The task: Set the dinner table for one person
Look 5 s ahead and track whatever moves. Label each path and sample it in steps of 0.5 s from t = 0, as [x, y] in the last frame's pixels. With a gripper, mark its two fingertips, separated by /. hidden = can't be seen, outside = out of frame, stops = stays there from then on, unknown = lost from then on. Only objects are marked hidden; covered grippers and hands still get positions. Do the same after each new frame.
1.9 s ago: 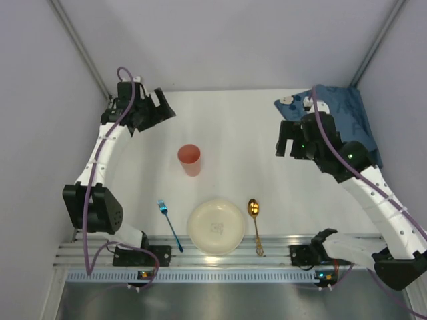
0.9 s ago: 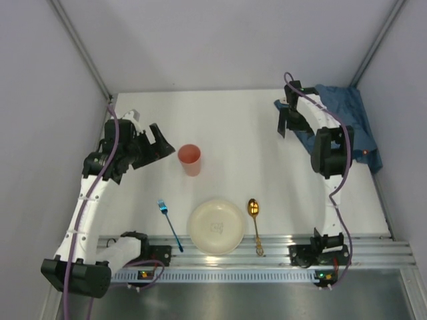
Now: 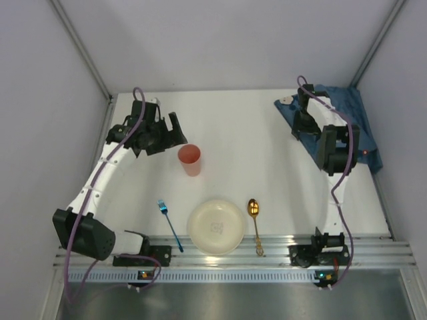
blue letter-print placemat: [333, 126] [333, 127] [323, 128] [258, 142] [256, 143] [256, 143] [256, 143] [255, 145] [255, 145] [254, 145] [242, 148]
pink cup: [189, 160] [189, 160] [189, 160] [188, 160] [184, 163] [183, 163] [192, 165] [191, 132] [238, 127] [277, 124] [281, 116]
robot's left gripper: [164, 149]/[186, 141] [167, 143]/[189, 136] [167, 142]/[189, 135] [161, 139]/[184, 132] [164, 141]/[187, 136] [141, 139]/[165, 132] [134, 147]/[159, 139] [141, 155]/[165, 148] [173, 175]/[193, 169] [197, 165]/[198, 165] [179, 165]/[179, 165]
robot's right gripper: [300, 140]/[315, 142] [306, 141]/[306, 141] [283, 137]/[283, 137] [196, 137]/[214, 142] [216, 124]/[233, 129] [186, 151]/[204, 147] [198, 159]/[203, 158] [197, 127]/[198, 126] [276, 121]/[277, 121] [290, 123]/[291, 123] [297, 116]/[298, 116]

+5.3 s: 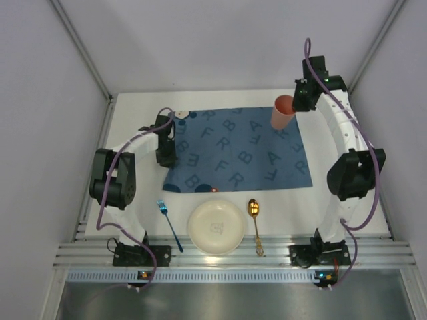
cream plate: [216, 227] [216, 227] [216, 227] [216, 227] [218, 228] [223, 225] [235, 197] [230, 160] [225, 145] stops
robot's left gripper: [170, 167]/[174, 167] [157, 162]/[178, 158] [161, 155]/[183, 151] [184, 173]/[203, 173] [198, 194]/[215, 197] [212, 212]/[212, 212] [213, 186]/[213, 186] [208, 158]/[208, 158] [202, 145]/[207, 144] [192, 162]/[212, 158] [189, 156]/[209, 153]
robot's right gripper: [295, 110]/[296, 110] [293, 110]/[294, 110] [286, 112]/[295, 114] [288, 95]/[301, 100] [299, 93]/[314, 98] [309, 112]/[325, 118] [306, 143]/[323, 148] [288, 171]/[304, 172] [276, 184]/[291, 184] [254, 207]/[269, 204] [253, 220]/[264, 218]

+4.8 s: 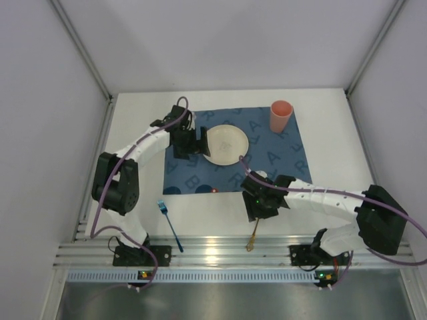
gold spoon: [258, 222] [257, 221] [255, 215] [266, 165] [270, 153] stops
blue fork: [169, 224] [169, 224] [169, 224] [169, 224] [169, 224] [169, 224] [169, 224] [175, 207] [182, 183] [184, 143] [184, 156]
robot's left gripper: [190, 158]/[210, 155] [188, 160]/[208, 157] [187, 163]/[206, 160] [177, 165]/[198, 162] [166, 194]/[188, 187] [162, 214]/[182, 205] [163, 226]/[176, 220] [173, 220]/[173, 220] [181, 171]/[182, 171] [185, 135]/[186, 135] [183, 151]/[186, 151]
robot's right gripper: [250, 219]/[263, 216] [256, 219]/[260, 219] [252, 209]/[253, 209] [266, 150]/[266, 150] [270, 149]/[272, 149] [262, 150]/[281, 148] [260, 150]/[279, 148] [261, 151]/[281, 150] [262, 150]/[281, 149] [268, 143]/[289, 142] [278, 150]/[301, 151]

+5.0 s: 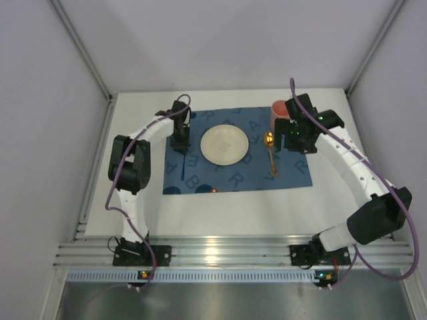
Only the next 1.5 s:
robot's left gripper: [183, 153]/[186, 153] [173, 138]/[187, 136] [149, 167]/[171, 162] [145, 169]/[168, 167]
robot's right gripper: [278, 150]/[301, 152] [277, 141]/[304, 143] [283, 162]/[307, 165] [284, 164]/[308, 167]

